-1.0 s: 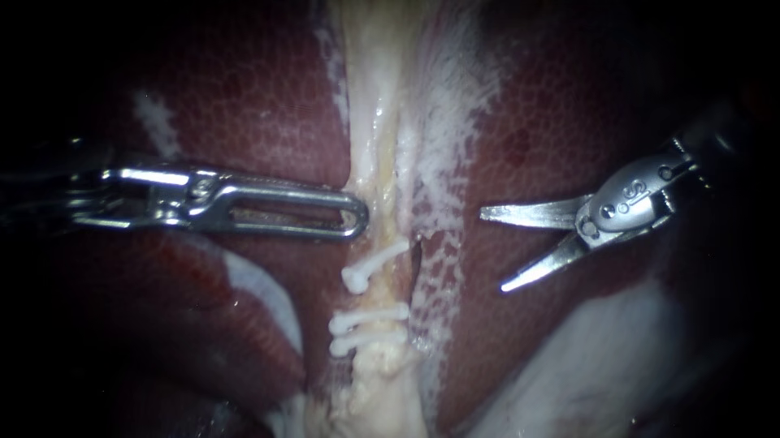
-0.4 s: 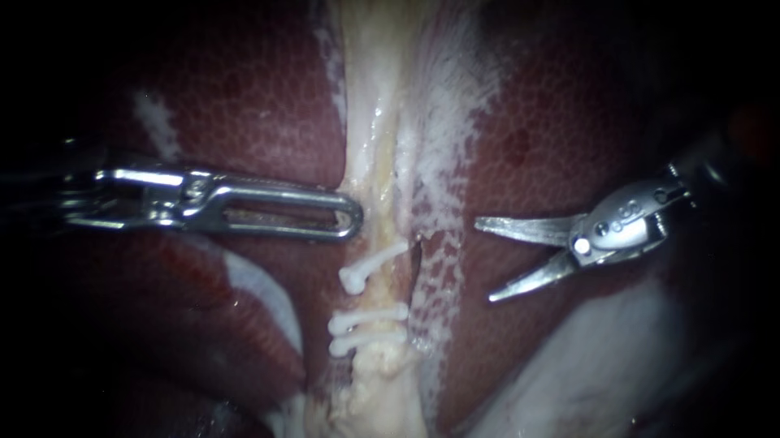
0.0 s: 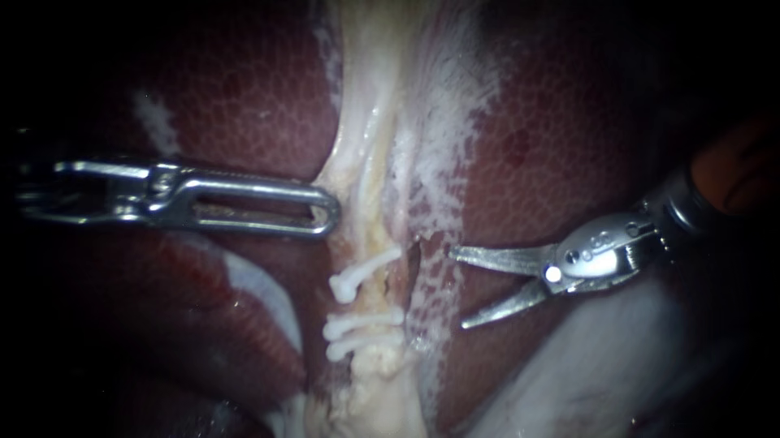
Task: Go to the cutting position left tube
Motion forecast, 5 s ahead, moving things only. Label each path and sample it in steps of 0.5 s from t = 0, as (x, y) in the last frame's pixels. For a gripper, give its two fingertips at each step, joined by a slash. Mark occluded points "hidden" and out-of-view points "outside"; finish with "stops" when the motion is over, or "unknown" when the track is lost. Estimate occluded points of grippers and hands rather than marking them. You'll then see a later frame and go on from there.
pale duct with white clips: (364, 251) (336, 249) stops
left gripper: (339, 211)/(335, 217) (292, 193)/(288, 200) (294, 201)/(289, 206) (295, 204)/(290, 209) (297, 206)/(292, 211) stops
right gripper: (451, 253)/(463, 325) (413, 276)/(428, 348) (377, 277)/(394, 348) (358, 277)/(362, 344) (355, 285)/(345, 348) (339, 294)/(329, 358) (333, 297)/(319, 352) (329, 299)/(311, 348) (329, 299)/(310, 346) (327, 299)/(309, 342) (323, 302)/(306, 333)

